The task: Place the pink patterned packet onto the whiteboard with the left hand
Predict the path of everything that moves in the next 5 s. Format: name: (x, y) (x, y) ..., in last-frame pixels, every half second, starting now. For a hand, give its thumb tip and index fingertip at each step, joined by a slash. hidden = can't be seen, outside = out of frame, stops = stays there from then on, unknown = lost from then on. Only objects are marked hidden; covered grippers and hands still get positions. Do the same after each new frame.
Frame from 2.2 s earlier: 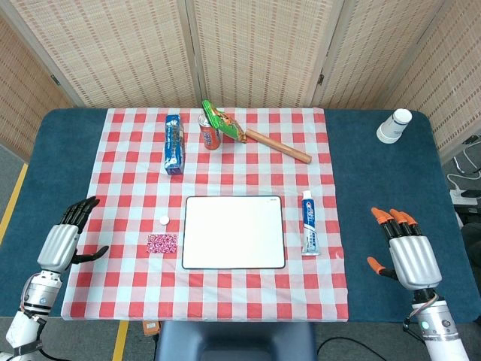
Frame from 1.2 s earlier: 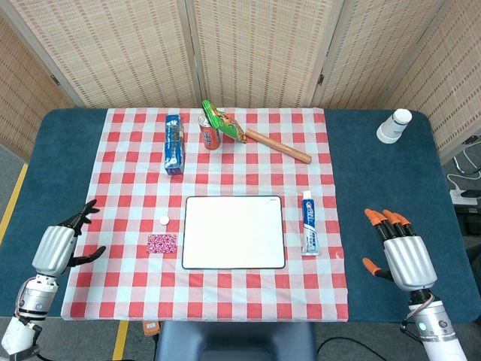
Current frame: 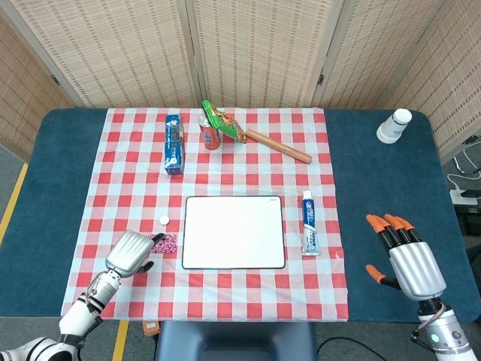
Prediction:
pink patterned packet: (162, 243) (162, 243) (162, 243) (162, 243) (162, 243) (161, 243) (161, 244) (170, 242) (206, 235) (226, 239) (221, 229)
left robot hand: (153, 263)/(165, 237) (159, 257)/(167, 232) (161, 257)/(169, 234) (162, 256)/(170, 233) (162, 255)/(169, 232) (162, 255)/(169, 232) (162, 254)/(168, 233) (169, 251)/(176, 231) (204, 245)/(212, 225) (225, 249)/(232, 229) (221, 239)/(228, 219)

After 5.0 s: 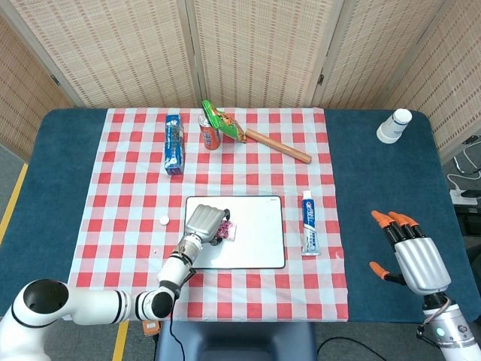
small round white magnet: (164, 220) (164, 220) hidden (164, 220) (164, 220) (164, 220) (164, 220) (164, 220) (164, 220) (177, 219) (207, 224)
left robot hand: (221, 239)/(228, 219) (211, 233)/(220, 204) (178, 229)/(182, 211) (168, 225)/(172, 208) (167, 227)/(170, 212) (166, 227)/(169, 213) (164, 227)/(167, 214) (164, 226)/(166, 214) (164, 226)/(167, 214) (177, 225)/(180, 213) (206, 230)/(209, 218)

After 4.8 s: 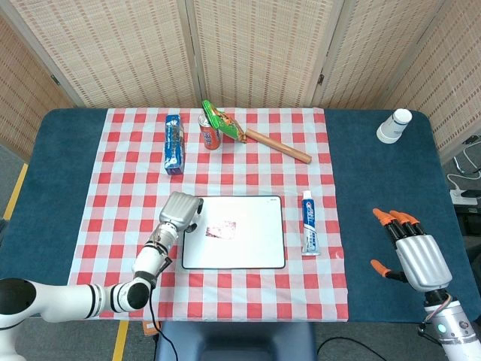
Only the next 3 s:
small round white magnet: (195, 218) (217, 226) (224, 225) stops
left robot hand: (195, 225)/(198, 213) (215, 232)/(219, 220) (222, 231)/(226, 219) (223, 232)/(227, 219) (221, 232)/(227, 217) (211, 226)/(216, 209) (159, 211)/(157, 203)

